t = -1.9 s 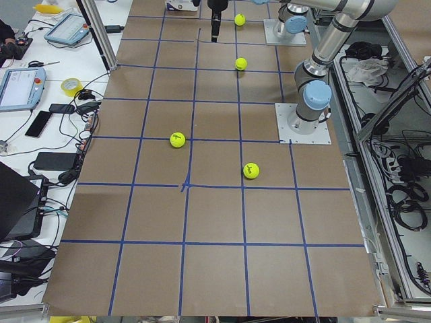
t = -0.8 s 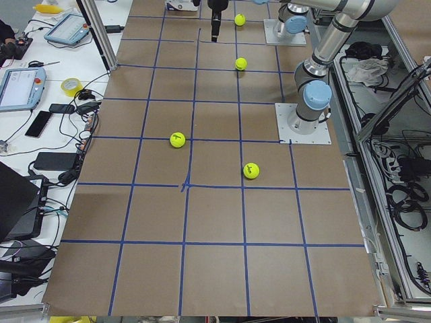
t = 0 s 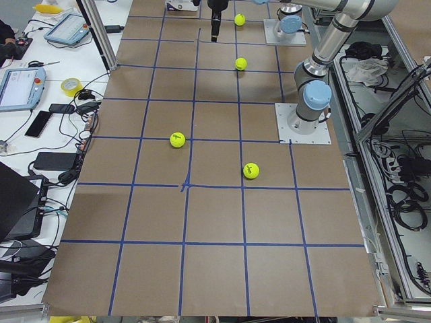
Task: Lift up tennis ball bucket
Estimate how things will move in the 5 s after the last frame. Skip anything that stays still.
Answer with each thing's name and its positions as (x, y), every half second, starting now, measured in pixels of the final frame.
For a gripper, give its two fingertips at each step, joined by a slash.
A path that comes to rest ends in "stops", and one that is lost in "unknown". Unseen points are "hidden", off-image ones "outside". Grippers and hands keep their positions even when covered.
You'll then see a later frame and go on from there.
robot's right gripper: outside outside outside (171, 5)/outside (171, 10)/(172, 2) (169, 12)/(170, 4) (170, 13)/(170, 5) (170, 12)/(171, 6) (171, 9)/(172, 3) (171, 12)/(171, 6) (175, 23)/(172, 16)

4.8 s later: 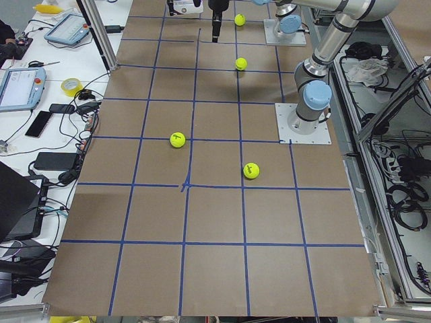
clear tennis ball can with white label: (187, 7) (187, 18) (187, 29) (189, 45) (191, 57) (191, 61) (191, 66) (191, 70) stops
robot's left gripper: (214, 43)/(215, 29) (215, 43)/(215, 29) (215, 43)/(215, 29) (214, 43)/(215, 29) (214, 43)/(214, 29) (213, 44)/(214, 30) (213, 44)/(214, 30) (213, 46)/(213, 31) (211, 46)/(212, 31) (208, 47)/(210, 31) (201, 54)/(204, 37)
robot's right gripper: (174, 20)/(172, 13) (178, 29)/(172, 23) (184, 44)/(174, 39) (193, 62)/(181, 58) (197, 73)/(185, 71) (197, 78)/(185, 76) (196, 80)/(184, 78) (195, 82)/(182, 79) (197, 82)/(182, 78) (196, 80)/(181, 76) (193, 72)/(178, 67)

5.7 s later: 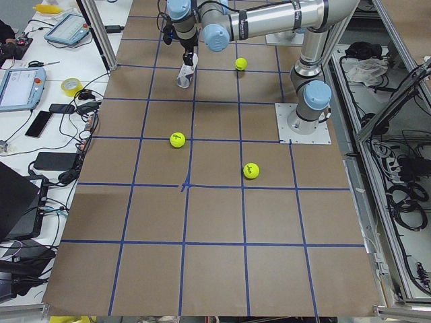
clear tennis ball can with white label: (187, 71) (185, 70) (185, 70) (185, 70) (185, 69) (185, 69) hidden hidden hidden hidden (172, 68)
robot's left gripper: (188, 70)/(192, 52) (180, 78)/(183, 61) (176, 80)/(178, 63) (179, 82)/(179, 67) (181, 80)/(180, 66) (181, 78)/(179, 67) (178, 67)/(178, 67) (176, 52)/(176, 52) (177, 42)/(177, 42) (175, 48)/(175, 48) (171, 54)/(171, 54)
robot's right gripper: (186, 42)/(172, 36) (191, 20)/(179, 14) (199, 4)/outside outside outside outside outside outside outside stops

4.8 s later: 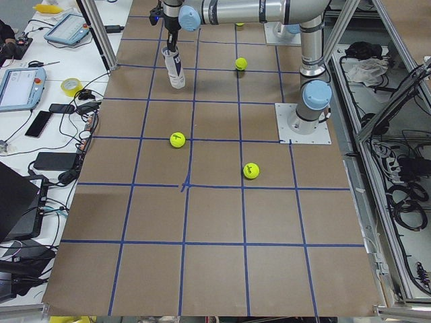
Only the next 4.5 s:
robot's left gripper: (173, 53)/(173, 53) (168, 54)/(168, 54) (168, 56)/(168, 56) (167, 58)/(170, 52) (170, 50)/(175, 40) (187, 38)/(192, 27) (207, 42)/(212, 31) (210, 47)/(214, 34) (207, 49)/(210, 35) (206, 50)/(208, 36)

